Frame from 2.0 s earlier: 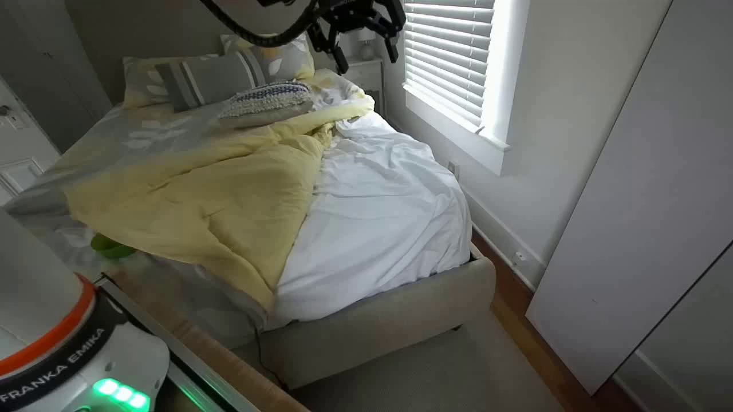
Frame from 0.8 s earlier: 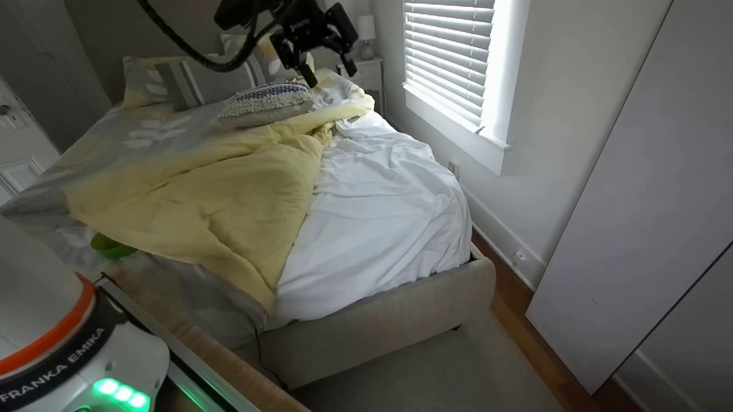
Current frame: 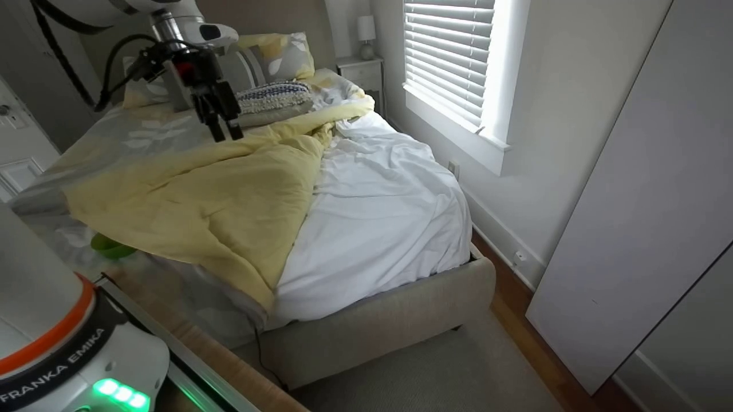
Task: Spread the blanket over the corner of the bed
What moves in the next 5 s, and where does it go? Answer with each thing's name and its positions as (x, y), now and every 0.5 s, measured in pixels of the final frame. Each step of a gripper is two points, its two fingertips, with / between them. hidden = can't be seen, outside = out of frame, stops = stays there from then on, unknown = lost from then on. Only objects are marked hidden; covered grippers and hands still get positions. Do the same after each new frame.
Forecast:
gripper: (240, 139)/(223, 142) (232, 146)/(213, 142) (230, 147)/(212, 143) (193, 170)/(177, 165) (161, 194)/(134, 188) (144, 201)/(111, 196) (151, 205)/(114, 200) (149, 211)/(108, 213) (165, 209)/(128, 218) (173, 211)/(148, 221) (172, 212)/(167, 214)

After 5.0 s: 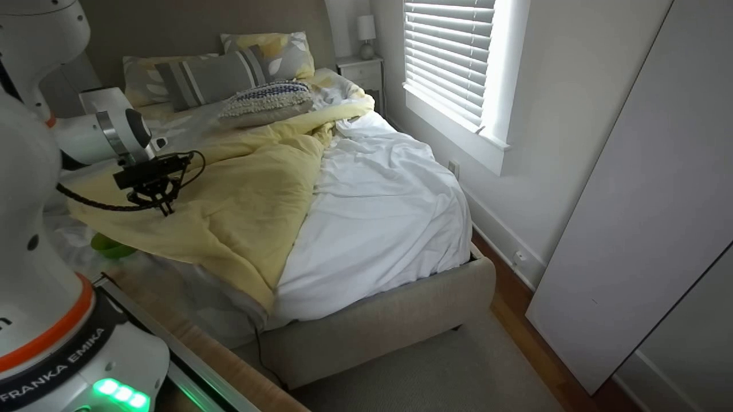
yellow and grey floral blanket: (197, 195) (197, 194) (198, 193) (199, 192) (200, 192) (202, 192) (212, 192) (220, 194) (234, 204) stops
orange cloth: hidden hidden hidden hidden hidden (264, 192) (274, 186) (279, 184) (286, 188) stops
gripper: (172, 212)/(167, 214) (175, 210)/(175, 210) (220, 160)/(220, 160) (264, 134)/(263, 134) (266, 131)/(266, 131) (290, 115)/(290, 116) (379, 83)/(379, 83) (427, 96)/(427, 96) (455, 90)/(449, 95) (409, 98)/(391, 109) (350, 127)/(326, 131)

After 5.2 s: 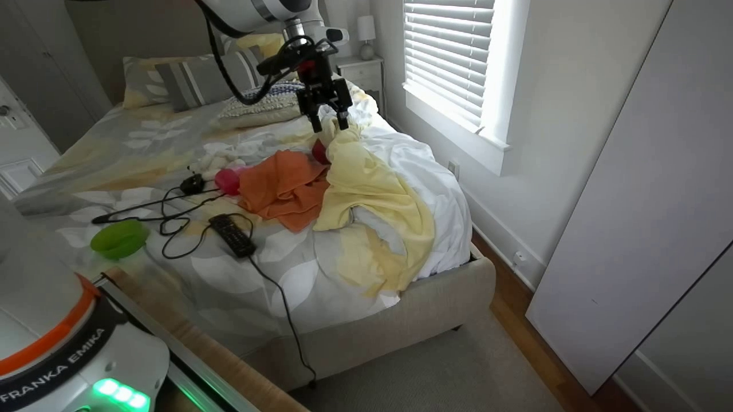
yellow and grey floral blanket: (237, 207) (237, 207) (237, 207) (237, 207) (237, 207) (239, 206) (245, 203) (252, 201) (261, 199) (269, 198) (274, 199)
gripper: (345, 129)/(321, 132) (338, 140)/(311, 144) (334, 148)/(307, 150) (347, 147)/(321, 153) (346, 156)/(335, 159) (361, 137)/(359, 137) (413, 100)/(412, 101) (419, 97)/(417, 98) (449, 72)/(447, 73) (501, 66)/(500, 67) (520, 89)/(519, 90)

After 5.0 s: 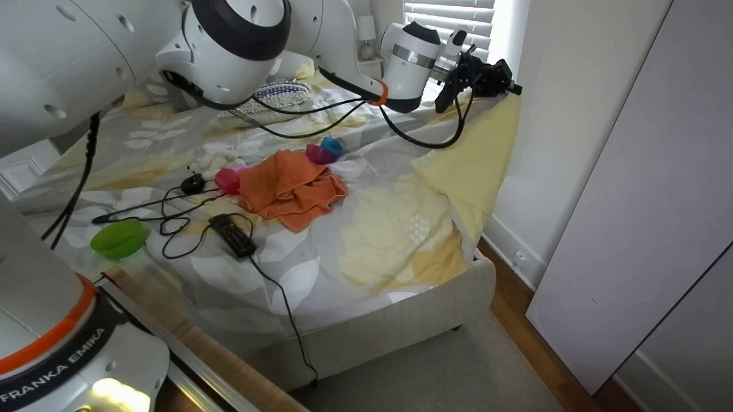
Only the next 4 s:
gripper: (520, 89)/(519, 90) (529, 86)/(519, 96) (519, 81)/(499, 103) (507, 90)/(485, 109) (485, 108)/(460, 125) (447, 107)/(421, 116) (403, 65)/(374, 68) (359, 45)/(326, 42) (341, 45)/(304, 37)

